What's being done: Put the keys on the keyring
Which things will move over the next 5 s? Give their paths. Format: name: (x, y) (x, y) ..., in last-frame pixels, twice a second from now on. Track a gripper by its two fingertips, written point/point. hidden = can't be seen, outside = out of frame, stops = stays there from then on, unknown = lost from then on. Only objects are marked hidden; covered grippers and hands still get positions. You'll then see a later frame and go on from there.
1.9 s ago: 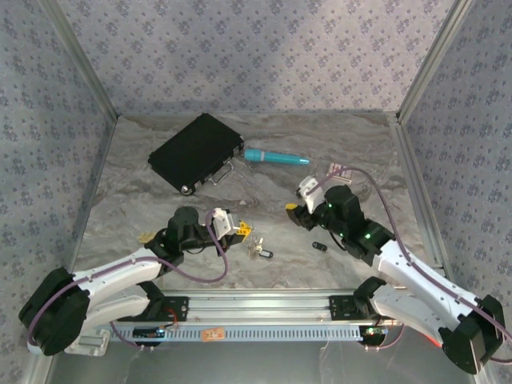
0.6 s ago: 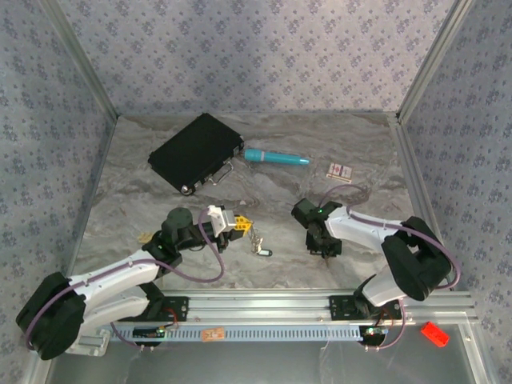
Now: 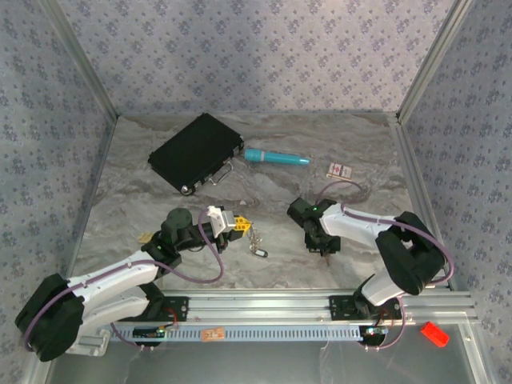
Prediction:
key with black tag: hidden hidden hidden hidden (283, 249) (282, 248) (282, 248) hidden hidden (265, 234) (262, 234)
robot's right gripper: (322, 249)/(329, 249) (325, 249)/(327, 249) (313, 242)/(314, 242) (292, 243)/(292, 243) (290, 246)/(290, 246) (287, 245)/(290, 244) (288, 244)/(290, 244) (290, 243)/(291, 243) (287, 217)/(287, 217) (272, 227)/(272, 227) (260, 229)/(260, 229)

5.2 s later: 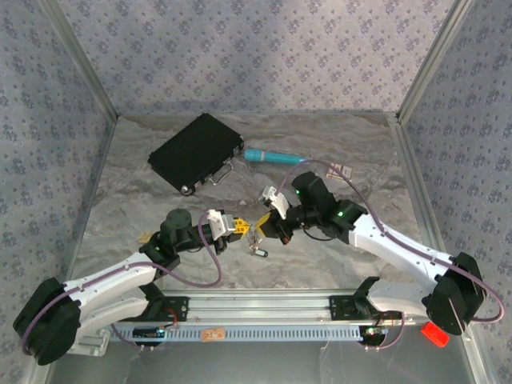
robot's right gripper: (257, 228)/(257, 228) (255, 226)/(255, 226) (255, 224)/(255, 224) (255, 221)/(261, 215) (261, 229)/(265, 217) (254, 227)/(255, 221) (253, 229)/(254, 226) (256, 228)/(256, 227) (258, 232)/(258, 232) (261, 233)/(261, 223) (258, 230)/(259, 225)

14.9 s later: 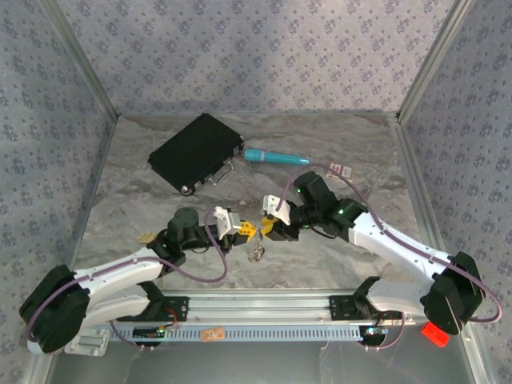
robot's right gripper: (262, 232)/(262, 225) (259, 230)/(259, 228) (259, 231)/(259, 230) (258, 235)/(258, 234) (263, 236)/(263, 227) (260, 232)/(260, 229) (259, 233)/(259, 232) (257, 232)/(258, 226) (259, 231)/(259, 231) (257, 231)/(257, 231) (260, 232)/(261, 223)

